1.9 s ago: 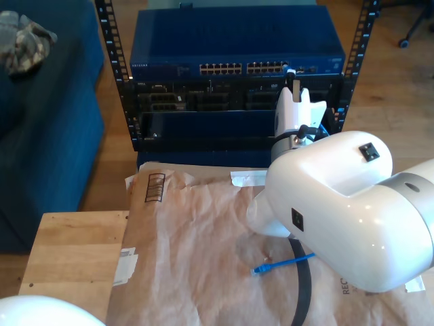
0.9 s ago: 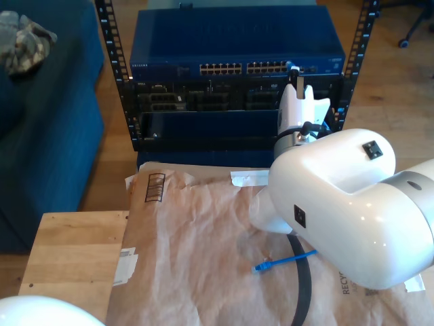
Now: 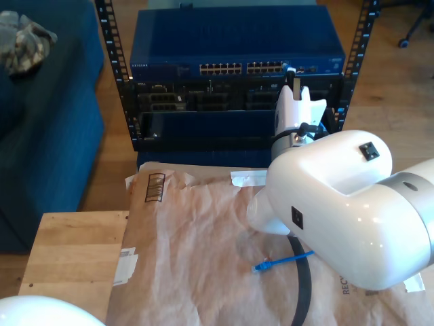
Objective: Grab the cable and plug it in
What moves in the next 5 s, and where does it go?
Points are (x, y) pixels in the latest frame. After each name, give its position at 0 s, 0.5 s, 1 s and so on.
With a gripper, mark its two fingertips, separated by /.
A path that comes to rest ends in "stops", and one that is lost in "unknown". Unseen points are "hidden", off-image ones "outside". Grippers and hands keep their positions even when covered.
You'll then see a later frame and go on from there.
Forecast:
robot's right gripper: (290, 74)/(289, 78) (290, 73)/(289, 76) (288, 72)/(288, 75) (286, 68)/(285, 72) (291, 69)/(289, 81) (299, 93)/(298, 112) (385, 97)/(391, 140) outside outside outside outside

